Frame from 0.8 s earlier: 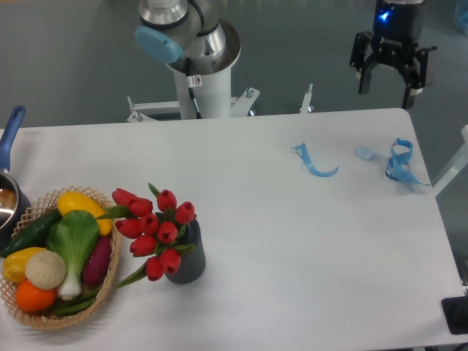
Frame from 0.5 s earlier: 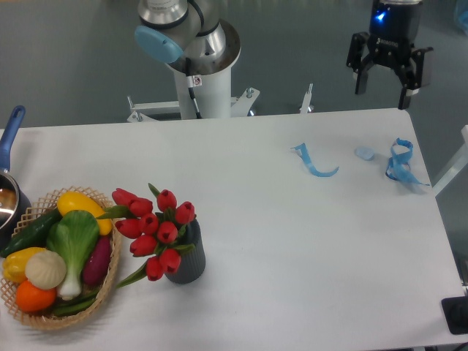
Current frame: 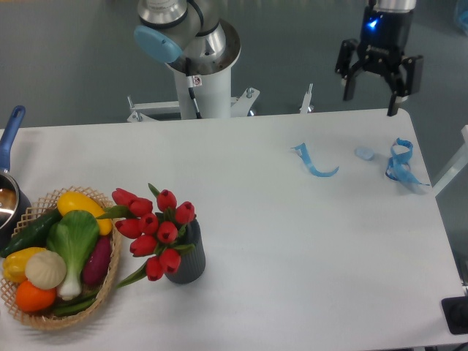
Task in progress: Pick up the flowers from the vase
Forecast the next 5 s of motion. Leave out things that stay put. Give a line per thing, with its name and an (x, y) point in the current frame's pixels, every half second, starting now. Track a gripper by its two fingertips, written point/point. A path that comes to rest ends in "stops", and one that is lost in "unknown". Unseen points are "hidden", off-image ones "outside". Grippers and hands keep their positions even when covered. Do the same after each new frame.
red tulip bouquet: (154, 233) (154, 233) (154, 233) (154, 233) (154, 233) (153, 233) (152, 233) (150, 232) (149, 224) (149, 211) (155, 178)
gripper: (392, 112)/(351, 98) (351, 145)/(306, 128) (285, 189)/(244, 167) (228, 212)/(193, 183) (204, 227)/(173, 197) (190, 240)/(161, 207) (183, 246)/(153, 214) (174, 243)/(156, 224) (171, 241)/(158, 228) (168, 230)/(154, 217) (171, 202)/(154, 189)

